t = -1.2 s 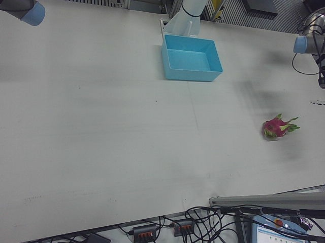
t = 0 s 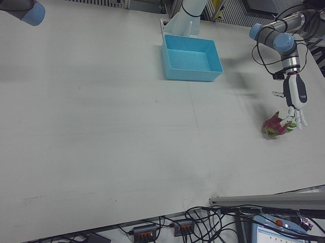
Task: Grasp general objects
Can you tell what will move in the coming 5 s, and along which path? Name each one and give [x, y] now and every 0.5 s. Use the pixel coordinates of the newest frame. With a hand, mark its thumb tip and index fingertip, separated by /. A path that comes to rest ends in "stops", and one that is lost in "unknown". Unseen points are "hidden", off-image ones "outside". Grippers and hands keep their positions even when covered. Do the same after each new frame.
five-fingered robot hand: [272, 93]/[281, 124] [276, 96]/[287, 127] [279, 99]/[293, 130] [281, 101]/[297, 132] outside outside outside outside [284, 112]/[279, 136] [278, 112]/[273, 136] [272, 112]/[266, 136]

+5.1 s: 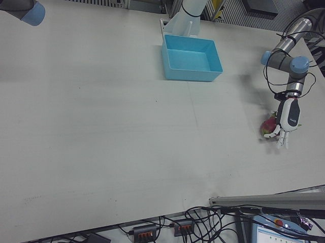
pink dragon fruit: [275, 126] [275, 126] [275, 125] [275, 124] [265, 120] [260, 110] [258, 94] [244, 74] [229, 54] [224, 44] [218, 43]
five-fingered robot hand: [271, 112]/[265, 136] [271, 113]/[265, 132] [271, 114]/[266, 127] [271, 114]/[269, 122] [262, 112]/[264, 116] [258, 101]/[262, 103] [257, 84]/[262, 84] [241, 64]/[245, 63] [224, 43]/[227, 42] [218, 32]/[222, 31] [216, 29]/[217, 29]

